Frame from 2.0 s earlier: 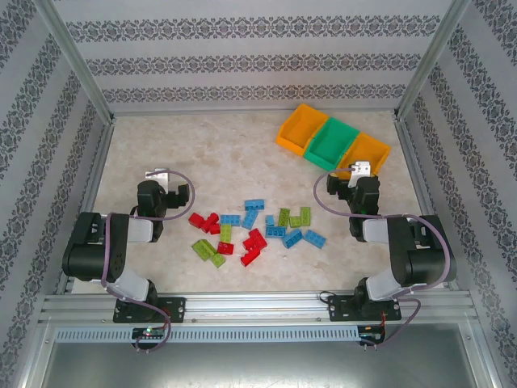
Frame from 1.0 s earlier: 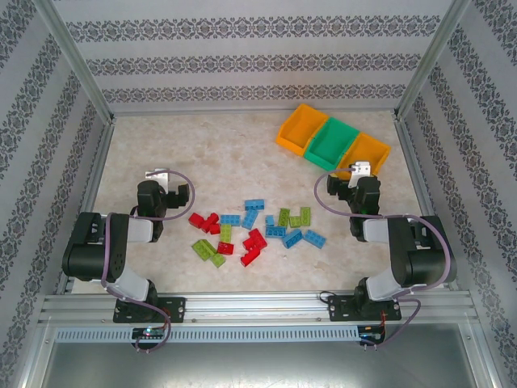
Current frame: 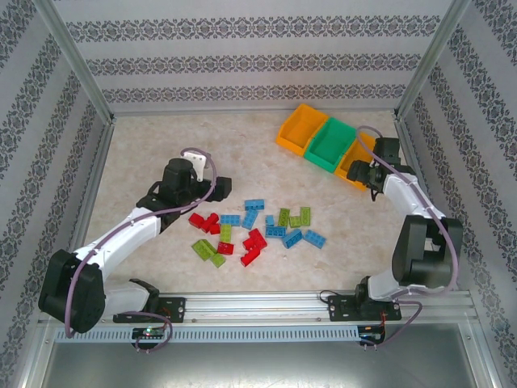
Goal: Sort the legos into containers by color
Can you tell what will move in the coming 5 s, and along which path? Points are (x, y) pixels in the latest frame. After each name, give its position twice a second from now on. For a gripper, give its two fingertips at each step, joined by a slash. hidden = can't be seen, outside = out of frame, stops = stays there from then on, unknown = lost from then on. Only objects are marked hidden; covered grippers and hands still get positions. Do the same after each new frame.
orange bin: (301, 129) (301, 129) (297, 129) (261, 142) (241, 153) (226, 163) (215, 171) stops
green bin: (331, 143) (331, 143) (327, 142) (294, 148) (275, 155) (261, 161) (250, 167) stops
orange bin: (361, 160) (360, 160) (358, 157) (328, 156) (310, 157) (297, 160) (286, 162) stops
robot's left gripper: (202, 175)/(228, 180) (203, 183)/(229, 190) (197, 183)/(223, 189) (193, 185)/(220, 189) (187, 186)/(215, 189) (183, 188)/(212, 190) (181, 191)/(210, 192) (183, 192)/(212, 194) stops
robot's right gripper: (355, 173)/(378, 182) (359, 170)/(376, 178) (367, 175)/(371, 176) (342, 170)/(345, 170) (313, 171)/(315, 171) (299, 173)/(309, 171) (301, 174)/(324, 169) (297, 230)/(320, 222) (302, 242)/(327, 236) (301, 245)/(321, 239) (308, 243)/(316, 240)

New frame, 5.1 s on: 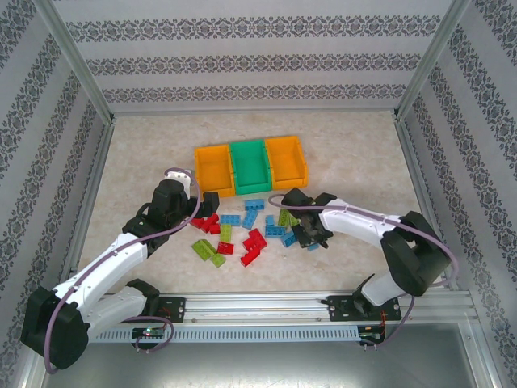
orange bin: (215, 171) (215, 171) (215, 171) (220, 171) (226, 172) stops
green bin: (250, 167) (250, 167) (250, 167) (256, 169) (263, 170) (263, 166) stops
orange bin: (286, 162) (286, 162) (286, 162) (293, 167) (300, 169) (299, 162) stops
blue lego brick: (311, 241) hidden hidden hidden hidden hidden (303, 171) stops
robot's left gripper: (186, 193)/(214, 195) (185, 195)/(213, 197) (178, 202)/(206, 203) (174, 206)/(203, 206) (175, 207)/(204, 207) (175, 207)/(204, 207) (176, 208)/(205, 207) (177, 208)/(206, 208) (179, 208)/(207, 208) (179, 208)/(207, 208) (196, 210)/(223, 217)
robot's right gripper: (307, 241)/(315, 239) (299, 202)/(307, 202) (287, 162)/(295, 163) (289, 167)/(297, 167) (293, 183)/(310, 183) (277, 182)/(304, 177) (285, 232)/(312, 225) (281, 243)/(307, 233) (282, 245)/(302, 236) (283, 240)/(299, 232) (300, 189)/(317, 189)

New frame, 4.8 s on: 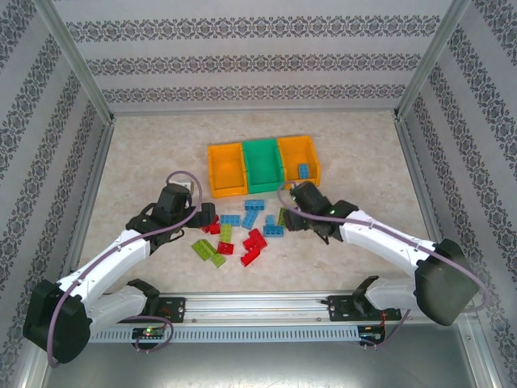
red lego brick: (250, 256) (250, 256) (250, 256) (250, 256) (251, 255) (255, 251) (254, 221) hidden (260, 175) hidden (261, 172)
robot's left gripper: (182, 209)/(210, 209) (214, 218)/(238, 234) (234, 245)/(250, 265) (238, 252)/(253, 270) (244, 253)/(255, 266) (249, 254)/(253, 259) (251, 234)/(255, 239) (254, 172)/(259, 174) (253, 164)/(260, 165) (246, 168)/(266, 171) (239, 181)/(260, 184)
robot's right gripper: (290, 218)/(307, 213) (297, 166)/(314, 167) (293, 168)/(310, 169) (293, 167)/(311, 167) (290, 172)/(313, 175) (299, 173)/(326, 176) (306, 192)/(331, 194) (298, 207)/(321, 208) (294, 213)/(317, 215) (289, 216)/(311, 217) (289, 210)/(310, 210)

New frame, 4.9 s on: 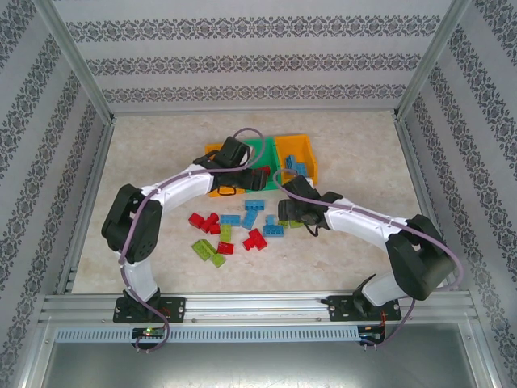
green lego brick: hidden (305, 216) hidden hidden (228, 169) (224, 175) (220, 178) stops
robot's left gripper: (241, 178)/(262, 181) (236, 184)/(258, 188) (221, 185)/(248, 190) (196, 192)/(225, 194) (168, 209)/(197, 204) (170, 220)/(198, 214) (178, 225)/(204, 216) (182, 228)/(205, 218) (187, 223)/(205, 215) (186, 221)/(203, 214) (190, 224)/(205, 217)
robot's right gripper: (286, 210)/(307, 211) (295, 211)/(316, 213) (304, 215)/(315, 216) (287, 195)/(295, 195) (232, 168)/(239, 168) (219, 166)/(230, 166) (219, 168)/(236, 168) (241, 173)/(264, 171) (273, 182)/(297, 182) (295, 190)/(320, 192) (303, 194)/(328, 196)

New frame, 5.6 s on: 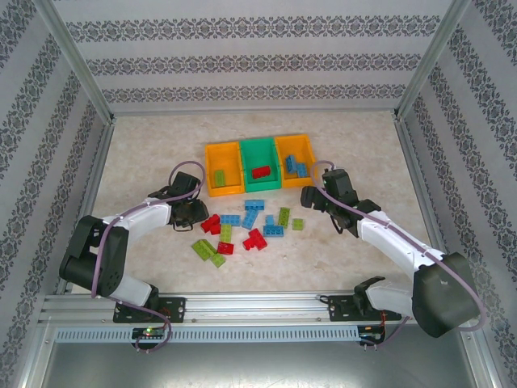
small green lego brick: (298, 224) (298, 224) (298, 224) hidden hidden hidden hidden hidden hidden (217, 173) (217, 173)
robot's left gripper: (195, 218)/(203, 215) (217, 205)/(225, 204) (260, 170)/(268, 171) (257, 170)/(270, 171) (249, 175)/(274, 180) (234, 179)/(260, 184) (191, 195)/(220, 195) (185, 210)/(213, 212) (192, 219)/(217, 222) (198, 219)/(216, 221) (203, 220)/(213, 221)
robot's right gripper: (308, 193)/(334, 197) (311, 195)/(337, 199) (305, 204)/(330, 207) (294, 224)/(314, 224) (294, 228)/(312, 228) (296, 224)/(304, 224) (256, 187)/(264, 186) (221, 172)/(230, 172) (218, 171)/(233, 172) (225, 173)/(241, 173) (247, 173)/(265, 174)

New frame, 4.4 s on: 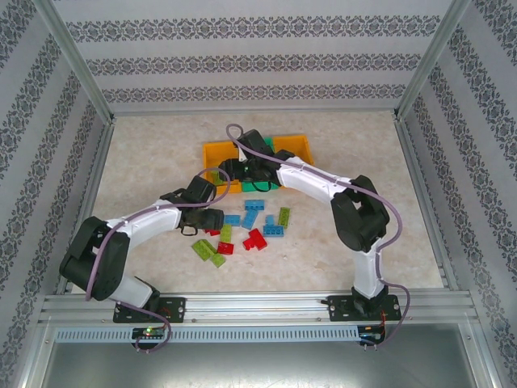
red lego brick: (210, 222) (210, 223) (212, 211) (235, 178) (252, 168) hidden hidden hidden hidden hidden hidden
green lego brick: (284, 217) (284, 217) (284, 217) (284, 217) hidden hidden hidden (229, 171) (227, 174) hidden hidden
robot's left gripper: (198, 219)/(217, 221) (202, 220)/(214, 221) (207, 215)/(212, 215) (233, 172)/(238, 172) (252, 160)/(260, 159) (246, 164)/(271, 166) (220, 177)/(247, 179) (192, 194)/(220, 194) (190, 212)/(218, 212) (199, 213)/(227, 216) (236, 203)/(257, 214)
robot's right gripper: (223, 173)/(240, 173) (240, 174)/(258, 175) (275, 181)/(295, 183) (282, 206)/(305, 207) (280, 219)/(301, 221) (285, 219)/(300, 221) (276, 213)/(284, 213) (231, 178)/(239, 177) (221, 171)/(232, 172) (218, 170)/(235, 172) (266, 171)/(287, 176)

